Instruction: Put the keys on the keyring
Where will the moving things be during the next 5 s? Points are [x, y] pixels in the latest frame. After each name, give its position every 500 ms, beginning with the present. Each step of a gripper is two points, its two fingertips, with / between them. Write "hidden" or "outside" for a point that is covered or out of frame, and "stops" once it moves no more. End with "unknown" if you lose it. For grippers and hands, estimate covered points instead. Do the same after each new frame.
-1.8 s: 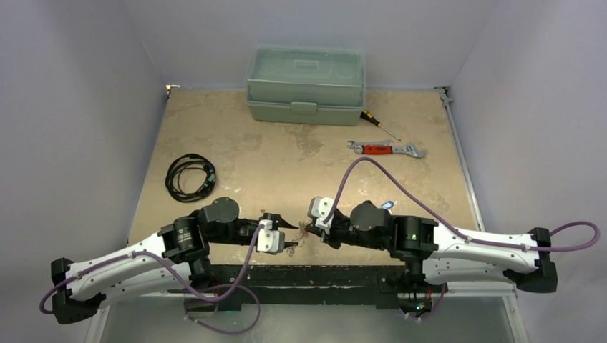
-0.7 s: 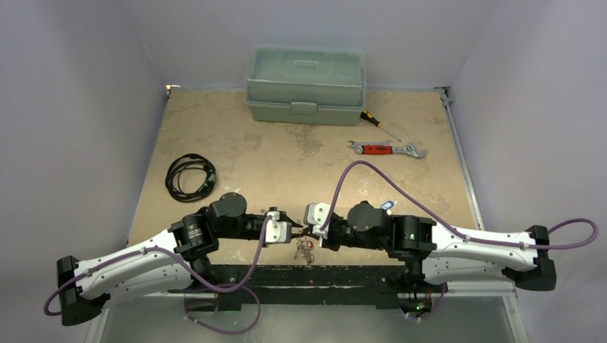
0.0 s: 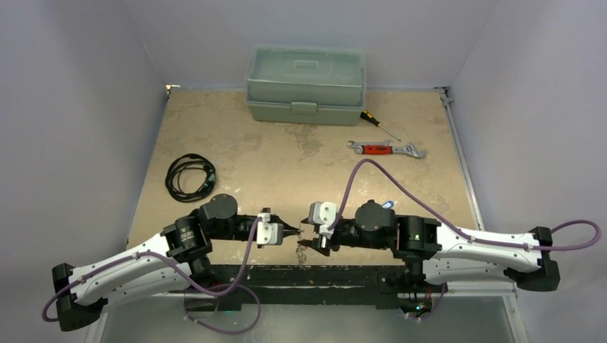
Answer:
metal keyring plate with small rings: [301, 244] [295, 240] [294, 239] [295, 239] [297, 240] [296, 236] [294, 234] [296, 233] [303, 231] [303, 229] [297, 233]
robot's left gripper: [300, 231]/[300, 232] [294, 226]/[294, 227] [293, 227]/[293, 228] [293, 227]/[293, 229] [294, 228]/[294, 229] [289, 208]/[291, 227] [293, 214]/[293, 225] [298, 214]/[299, 221] [300, 216]/[300, 219] [297, 217]/[297, 219] [290, 216]/[290, 218]
robot's right gripper: [298, 240]/[301, 221] [313, 224]/[318, 209] [296, 230]/[297, 222] [294, 232]/[295, 224] [294, 227]/[294, 227] [298, 220]/[298, 220] [302, 216]/[302, 216] [302, 214]/[302, 214] [301, 215]/[301, 215] [298, 219]/[299, 213] [311, 215]/[319, 194]

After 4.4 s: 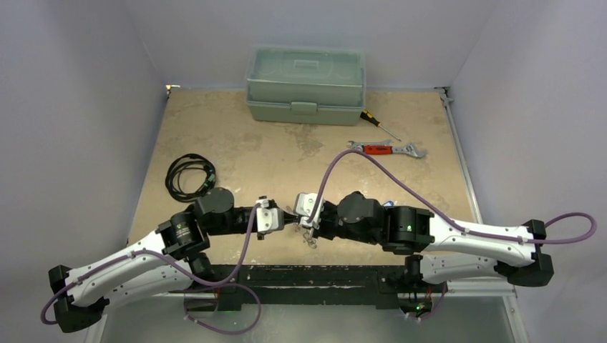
metal keyring plate with small rings: [303, 228] [298, 232] [292, 236] [288, 238] [287, 239] [284, 237] [285, 236] [286, 235] [286, 234] [289, 232] [292, 231]
robot's left gripper: [298, 217]/[298, 219] [291, 216]/[291, 218] [283, 220]/[283, 222] [283, 226]/[283, 228] [283, 226]/[283, 228] [283, 226]/[283, 228] [283, 225]/[283, 226] [284, 222]/[284, 224] [276, 202]/[281, 224] [283, 204]/[284, 220] [292, 203]/[292, 217]
robot's right gripper: [299, 218]/[300, 215] [308, 216]/[316, 194] [303, 230]/[304, 216] [295, 228]/[295, 220] [288, 234]/[287, 225] [285, 232]/[284, 225] [283, 228]/[283, 225] [283, 223]/[283, 223] [286, 218]/[286, 218] [292, 211]/[292, 211] [292, 215]/[292, 215]

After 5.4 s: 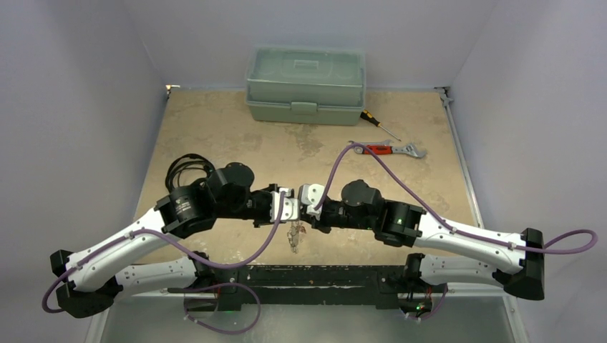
metal keyring plate with small rings: [294, 231] [288, 229] [286, 229] [290, 246] [292, 255] stops
robot's left gripper: [292, 206]/[292, 215] [293, 203]/[293, 217] [290, 205]/[290, 215] [290, 201]/[291, 215] [275, 195]/[286, 213] [264, 204]/[281, 212] [263, 226]/[276, 229] [275, 228]/[280, 229] [274, 225]/[285, 229] [245, 185]/[271, 190] [228, 183]/[256, 188]
robot's right gripper: [293, 215]/[293, 215] [294, 215]/[294, 215] [294, 215]/[294, 215] [293, 210]/[293, 210] [305, 227]/[319, 219] [303, 232]/[319, 223] [305, 235]/[320, 226] [305, 236]/[321, 227] [303, 235]/[316, 226] [278, 221]/[290, 215] [286, 219]/[291, 217]

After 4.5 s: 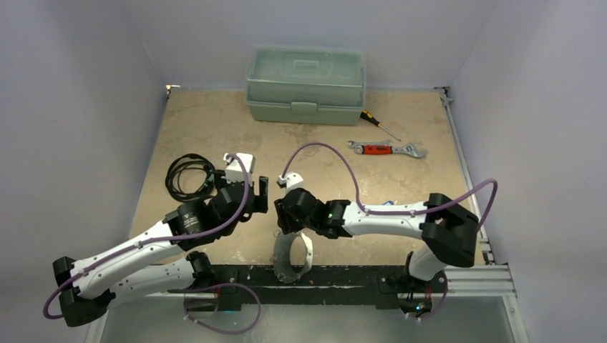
robot's right gripper: [279, 222]/[290, 216] [286, 219]/[291, 217] [289, 222]/[294, 220] [289, 224]/[293, 222] [280, 228]/[286, 225] [260, 222]/[267, 218] [279, 218]/[287, 215] [279, 221]/[286, 218] [278, 222]/[284, 220] stops

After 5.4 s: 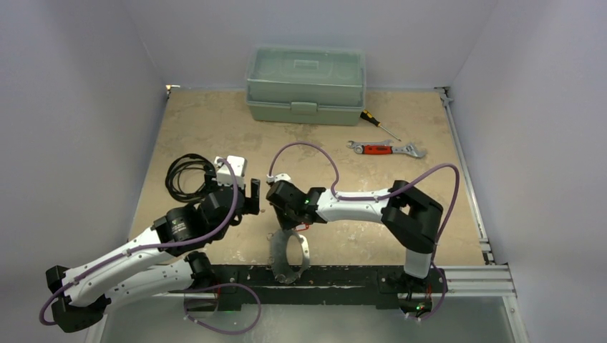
metal keyring plate with small rings: [288, 256] [300, 241] [312, 226] [314, 205] [325, 226] [322, 220] [327, 229] [334, 226] [333, 224] [326, 220] [319, 213]
key with red tag: [299, 227] [298, 218] [298, 208] [312, 199] [319, 211] [320, 209] [321, 213] [321, 214] [321, 215] [320, 212] [317, 209]
robot's left gripper: [229, 184]/[257, 190] [238, 181]/[259, 193] [279, 188]/[286, 203] [304, 196]/[306, 213] [313, 194]/[315, 206] [321, 203]/[321, 212] [323, 203]/[323, 210] [323, 204]/[323, 206] [324, 202]/[324, 207] [324, 203]/[324, 204] [321, 201]/[321, 202]
robot's right gripper: [283, 224]/[283, 224] [282, 205]/[282, 205] [309, 198]/[309, 198] [326, 205]/[326, 205] [330, 204]/[330, 204] [328, 204]/[328, 204] [326, 204]/[326, 204] [327, 204]/[327, 204] [327, 205]/[327, 205] [327, 205]/[327, 205] [322, 213]/[326, 192]

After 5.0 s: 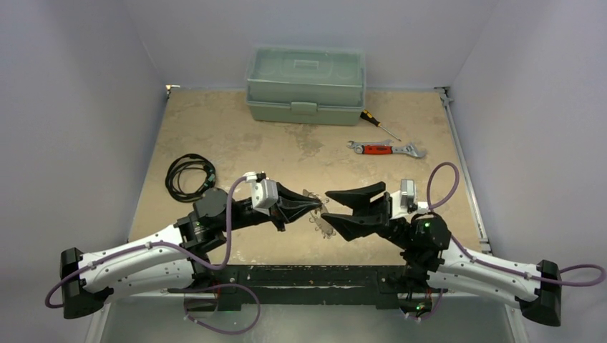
metal keyring plate with small rings: [319, 213] [287, 255] [276, 263] [276, 263] [274, 260] [273, 250] [290, 233] [297, 243] [302, 243] [299, 234] [292, 241]
key with red tag: [317, 209] [252, 261] [243, 264] [243, 264] [241, 260] [243, 249] [278, 226] [297, 247] [322, 250] hidden [285, 243]
robot's left gripper: [321, 201]/[321, 202] [310, 195]/[310, 196] [249, 171]/[278, 187] [243, 175]/[271, 191] [245, 177]/[272, 193] [247, 178]/[273, 195] [266, 185]/[283, 210] [292, 215]/[295, 236] [293, 220]/[294, 231] [294, 222]/[294, 228] [292, 216]/[294, 230]
robot's right gripper: [322, 213]/[326, 193] [315, 197]/[327, 182] [293, 240]/[307, 223] [289, 249]/[297, 235] [294, 249]/[297, 244] [294, 239]/[294, 239] [298, 221]/[298, 221] [302, 231]/[302, 231] [300, 231]/[300, 231] [296, 230]/[296, 230] [294, 228]/[294, 228]

